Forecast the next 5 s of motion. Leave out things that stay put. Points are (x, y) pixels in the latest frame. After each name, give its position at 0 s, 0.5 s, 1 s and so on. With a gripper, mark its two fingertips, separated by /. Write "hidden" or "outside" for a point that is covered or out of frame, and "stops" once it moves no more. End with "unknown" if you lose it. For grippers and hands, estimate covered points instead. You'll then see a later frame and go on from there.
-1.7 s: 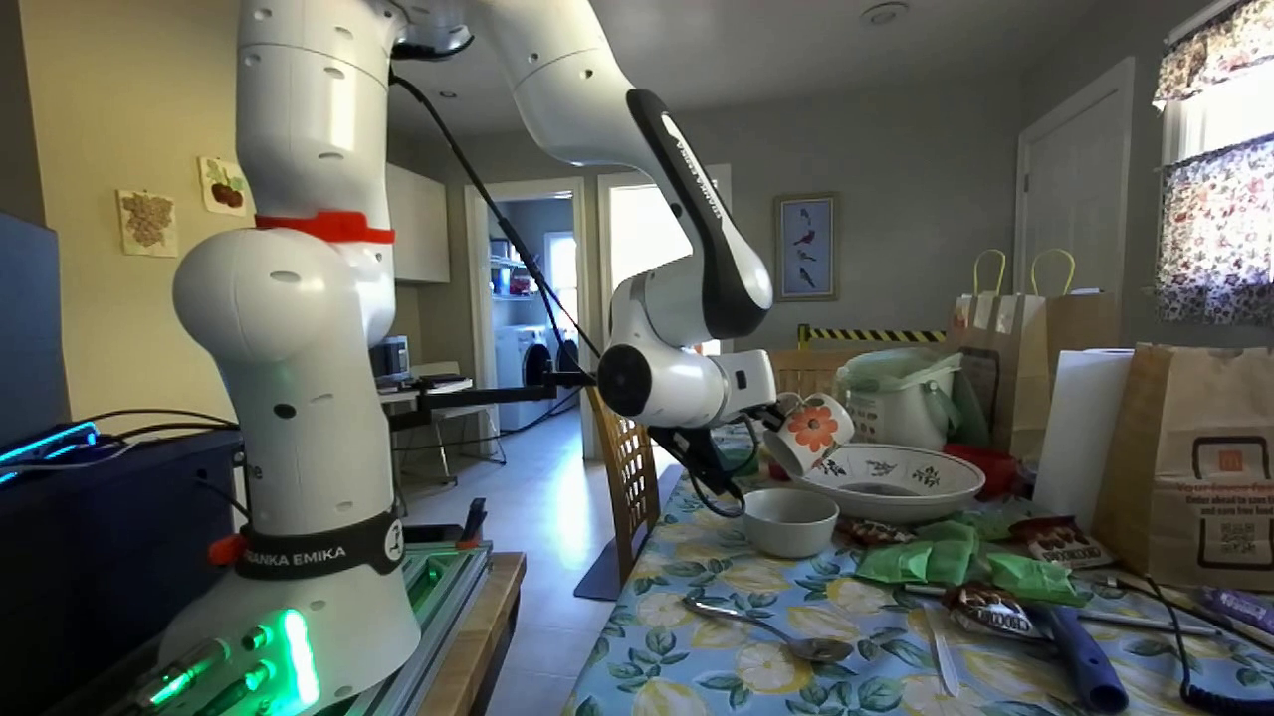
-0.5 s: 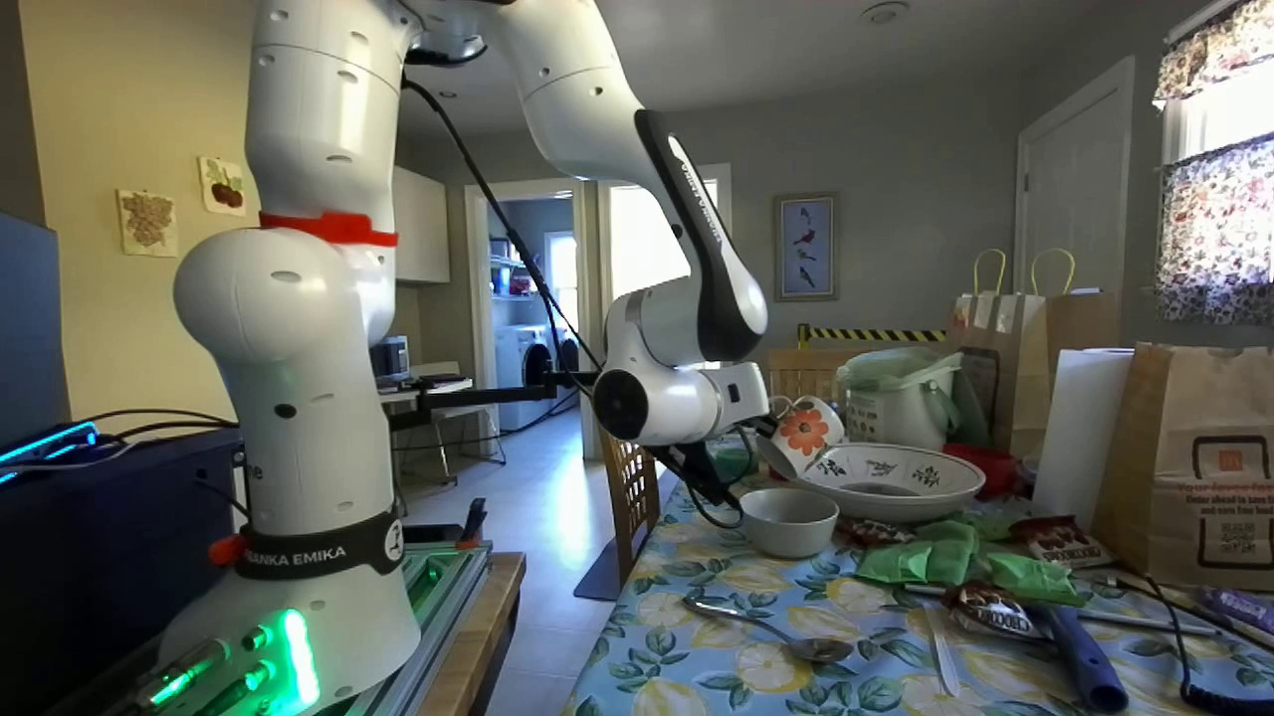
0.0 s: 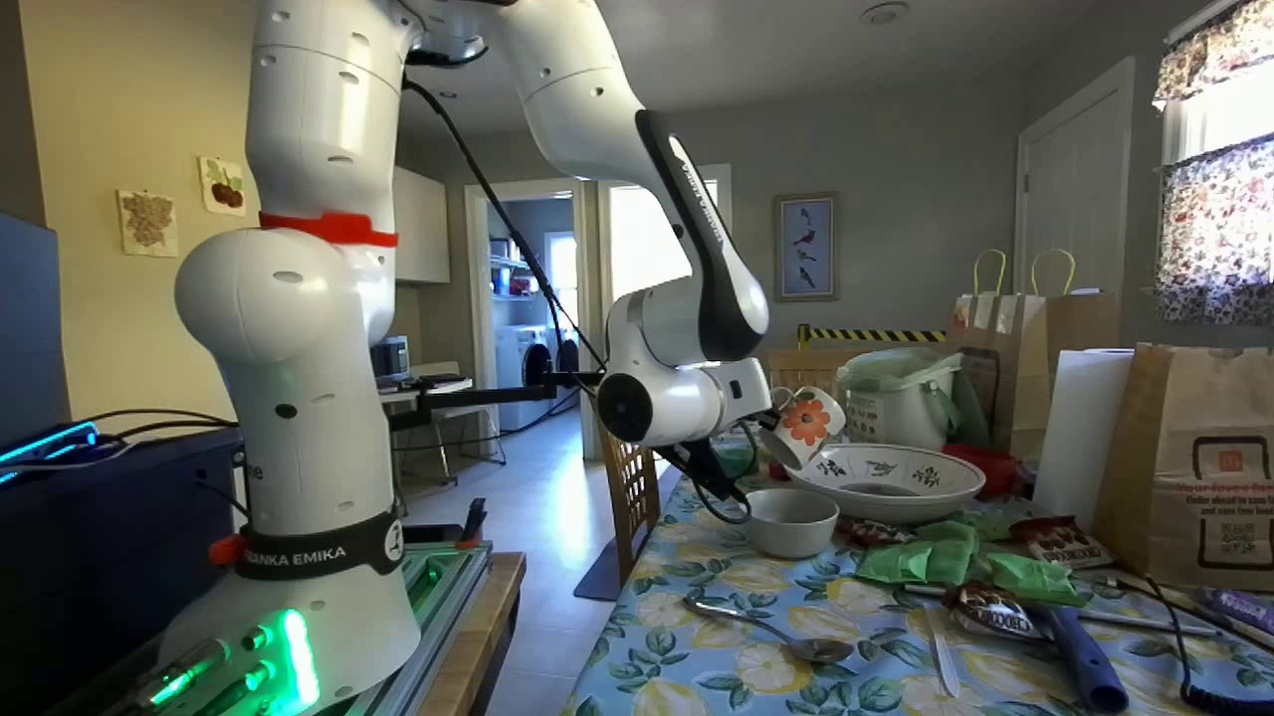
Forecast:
white mug with orange flower: (802, 426) (797, 431) (798, 425) (811, 420) (809, 439) (825, 423) (835, 416) (843, 422) (856, 452) (862, 463) (838, 476)
gripper: (763, 402)/(757, 399) (758, 410)/(753, 407) (756, 405)/(751, 402) (769, 399)/(764, 397) (766, 422)/(761, 419) (788, 399)/(783, 396) (802, 389)/(798, 386) (823, 386)/(820, 382) (858, 408)/(858, 402) (879, 419)/(881, 412) (851, 432)/(853, 426)

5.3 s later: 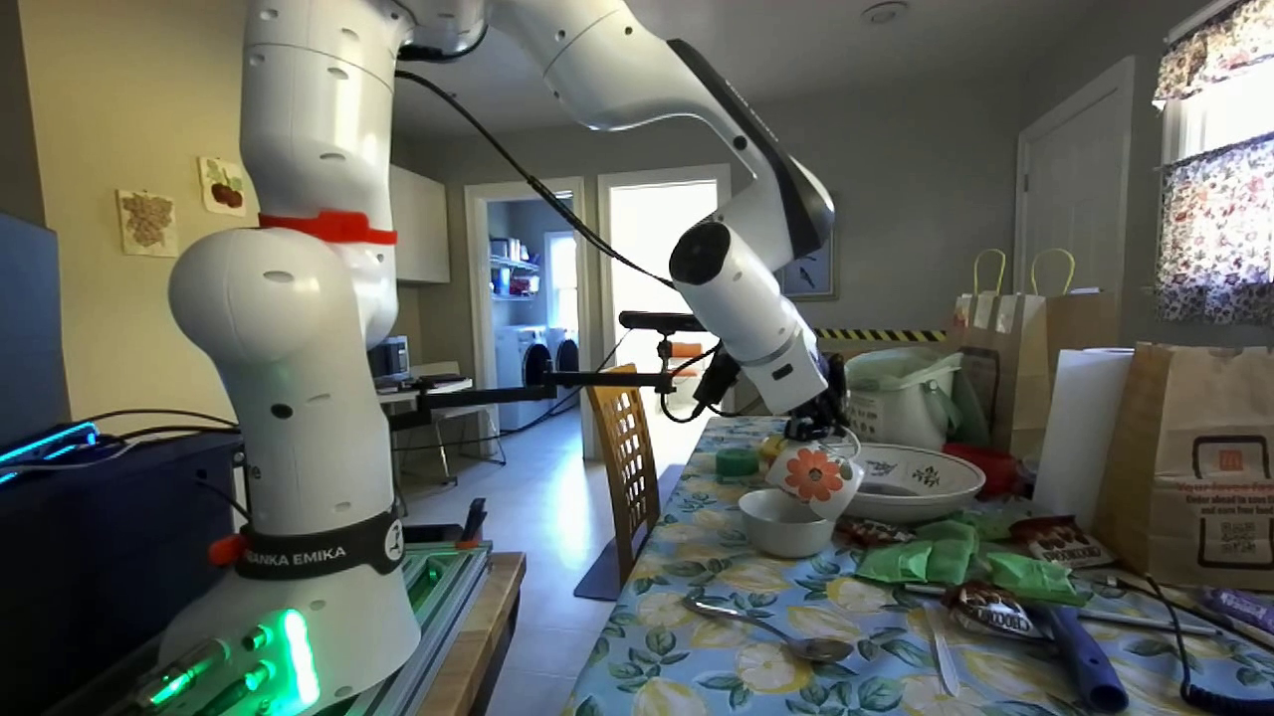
white mug with orange flower: (816, 477) (820, 483) (816, 482) (812, 482) (806, 487) (804, 510) (818, 527) (820, 548) (829, 553) stops
gripper: (837, 434)/(840, 428) (852, 442)/(856, 436) (848, 447)/(852, 441) (848, 450)/(853, 445) (848, 461)/(853, 456) (848, 487)/(854, 482) (862, 499)/(868, 495) (859, 531)/(865, 527) (871, 532)/(878, 529) (875, 535)/(884, 531) (865, 529)/(907, 508)

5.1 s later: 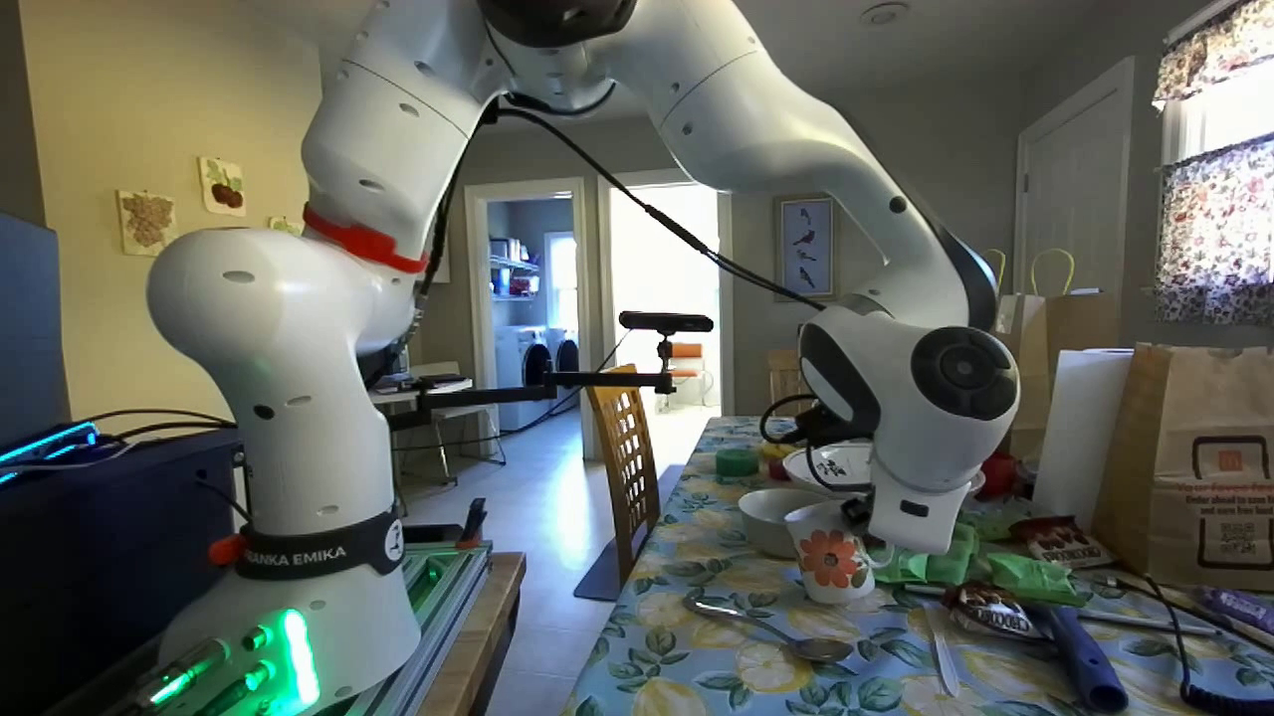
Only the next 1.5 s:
gripper: (865, 529)/(910, 506) (872, 535)/(935, 503) (916, 517)/(975, 478) (899, 435)/(948, 395)

